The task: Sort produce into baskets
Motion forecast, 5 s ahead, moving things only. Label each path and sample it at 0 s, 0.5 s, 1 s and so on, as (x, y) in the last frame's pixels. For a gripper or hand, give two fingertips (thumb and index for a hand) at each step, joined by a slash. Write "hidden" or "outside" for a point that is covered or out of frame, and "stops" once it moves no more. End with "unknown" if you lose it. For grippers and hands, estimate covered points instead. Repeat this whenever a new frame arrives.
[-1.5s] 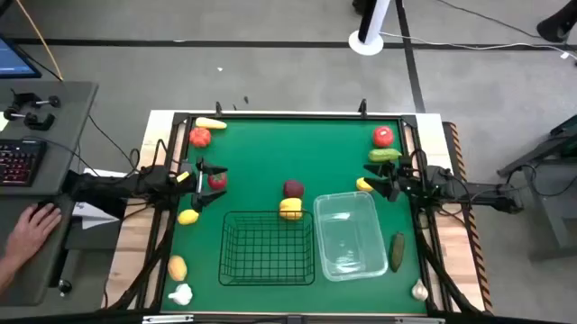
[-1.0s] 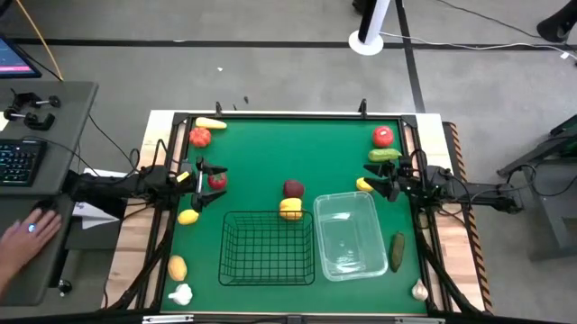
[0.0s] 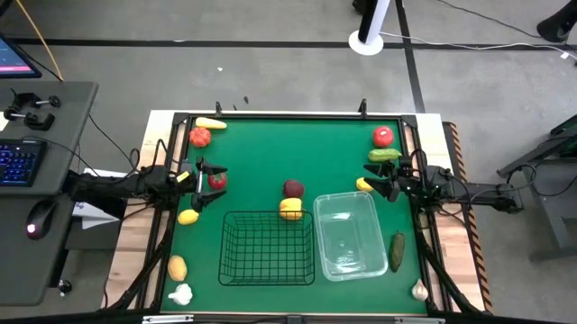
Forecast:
red apple: (217, 180) (217, 180) (217, 180) (217, 180) hidden hidden (217, 180) (217, 181) hidden hidden (252, 263)
robot's left gripper: (228, 171)/(227, 192) (228, 171)/(227, 192) (226, 164)/(227, 184) (219, 143)/(216, 144) (197, 160)/(219, 168) (197, 174)/(217, 184) (204, 173)/(223, 181) (208, 177)/(227, 184) (235, 160)/(245, 166) (243, 227)/(246, 240) (243, 226)/(250, 240)

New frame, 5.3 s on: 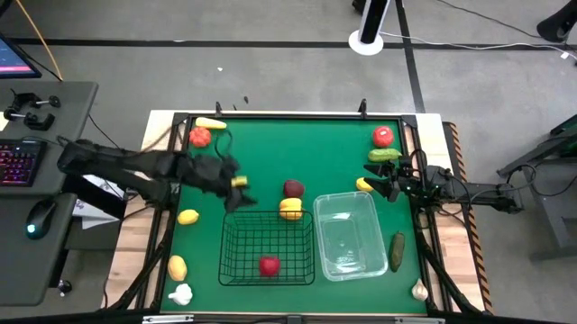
light green gourd: (385, 155) (385, 155) (385, 155) (386, 155) (386, 155) (384, 155) (383, 156) (380, 155) (377, 154) (362, 168) (354, 220)
robot's left gripper: (251, 189)/(257, 203) (240, 146)/(250, 158) (239, 145)/(249, 158) (231, 151)/(241, 164) (231, 151)/(241, 165) (230, 150)/(241, 162) stops
robot's right gripper: (364, 178)/(363, 167) (393, 141)/(380, 141) (384, 135)/(405, 136) (379, 160)/(401, 152) (380, 164)/(396, 150) (378, 167)/(390, 150) (378, 165)/(390, 149) (376, 166)/(389, 150) (377, 160)/(382, 154) (349, 169)/(352, 165) (346, 231)/(348, 226)

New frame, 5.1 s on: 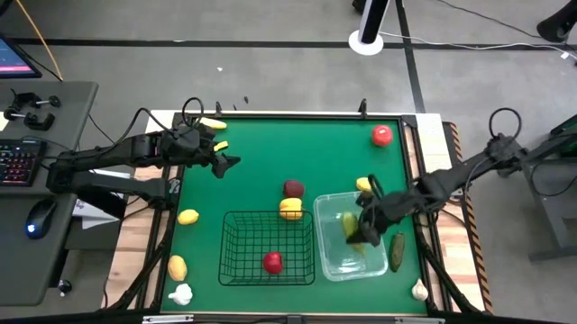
light green gourd: (352, 232) (349, 238) (351, 248) (348, 251) stops
small orange pumpkin: hidden hidden hidden (200, 137) (200, 137) (198, 137) (198, 137) (219, 132) (283, 179) (311, 203) (341, 212)
robot's left gripper: (228, 147)/(240, 158) (236, 149)/(246, 159) (238, 150)/(245, 163) (198, 137)/(216, 147) (194, 135)/(214, 140) (192, 133)/(211, 138) (196, 133)/(207, 137) (217, 132)/(229, 134) (278, 175)/(284, 183) (308, 198)/(308, 213) (338, 204)/(339, 222)
robot's right gripper: (347, 241)/(350, 235) (342, 245)/(348, 241) (333, 245)/(343, 239) (319, 213)/(328, 207) (317, 196)/(323, 181) (317, 193)/(323, 179) (316, 190)/(323, 175) (320, 186)/(325, 169) (323, 171)/(330, 157) (331, 149)/(327, 141) (335, 143)/(329, 133)

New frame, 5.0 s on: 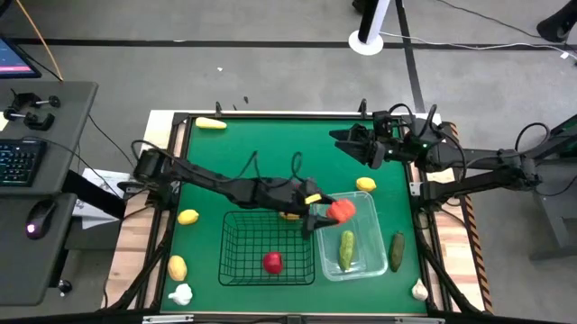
small orange pumpkin: (341, 212) (335, 227) (334, 225) stops
yellow lemon: (366, 184) (366, 184) (366, 184) (366, 184) (366, 184) (363, 181) (346, 162) (321, 181) (295, 227) (290, 237) (296, 259)
robot's left gripper: (338, 204)/(339, 222) (330, 197)/(334, 218) (286, 142)/(298, 159) (266, 141)/(279, 155) (266, 143)/(278, 156) (265, 143)/(278, 157) (264, 142)/(272, 158) (240, 124)/(247, 139) (242, 129)/(250, 143) (242, 129)/(250, 143) (243, 130)/(252, 139)
robot's right gripper: (335, 143)/(329, 133) (359, 150)/(351, 137) (382, 162)/(400, 162) (365, 180)/(382, 183) (359, 181)/(377, 185) (355, 185)/(374, 187) (352, 174)/(364, 174) (309, 182)/(315, 175) (287, 240)/(287, 226) (287, 241)/(286, 225) (287, 229)/(285, 207)

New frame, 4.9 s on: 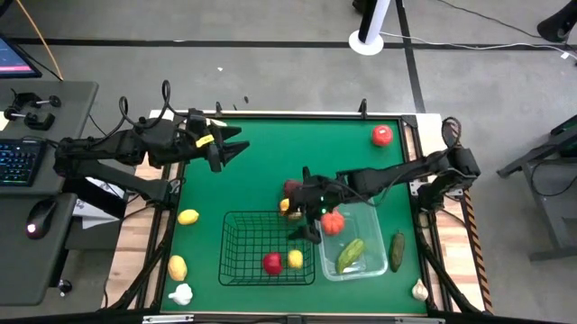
human hand: outside outside (177, 308)/(159, 296) (187, 298)/(171, 281) (191, 295)/(178, 277) (193, 298)/(180, 283) (193, 300)/(181, 287) (190, 303)/(179, 293) (188, 303)/(180, 290) (179, 305)/(168, 292) (170, 307)/(157, 295)
robot's left gripper: (242, 130)/(250, 143) (206, 117)/(225, 128) (201, 113)/(212, 129) (209, 114)/(215, 130) (214, 118)/(217, 133) (217, 120)/(219, 130) (218, 124)/(220, 130) (215, 123)/(215, 123) (222, 110)/(222, 110) (213, 117)/(219, 124) (201, 125)/(212, 137)
robot's right gripper: (286, 237)/(284, 216) (287, 201)/(285, 178) (284, 205)/(287, 182) (283, 205)/(288, 183) (282, 203)/(289, 181) (282, 202)/(288, 181) (282, 203)/(289, 181) (282, 203)/(289, 181) (296, 195)/(299, 171) (299, 193)/(303, 169) (297, 183)/(305, 160)

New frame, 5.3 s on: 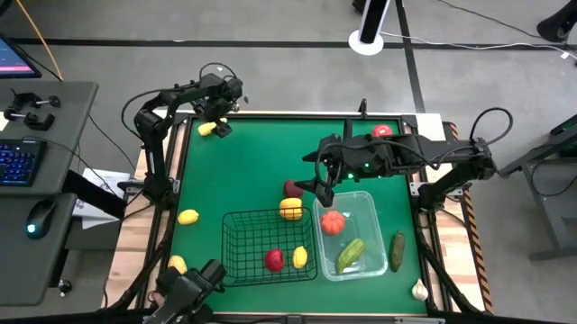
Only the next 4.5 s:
yellow corn cob: (213, 127) (213, 127) (212, 127) (232, 118) (252, 110) (269, 116) (275, 184) (277, 211) (280, 204) (280, 202)
robot's left gripper: (200, 121)/(211, 133) (203, 123)/(213, 134) (206, 126)/(209, 130) (208, 113)/(211, 115) (229, 88)/(232, 90) (272, 123)/(274, 126) (283, 195)/(283, 200) (275, 214)/(275, 219) (279, 204)/(279, 209) (280, 201)/(280, 207)
robot's right gripper: (295, 183)/(303, 160) (290, 185)/(299, 164) (290, 185)/(299, 164) (290, 186)/(299, 164) (308, 172)/(315, 147) (329, 171)/(339, 147) (343, 175)/(356, 154) (347, 181)/(360, 163) (347, 193)/(358, 174) (346, 194)/(356, 175)

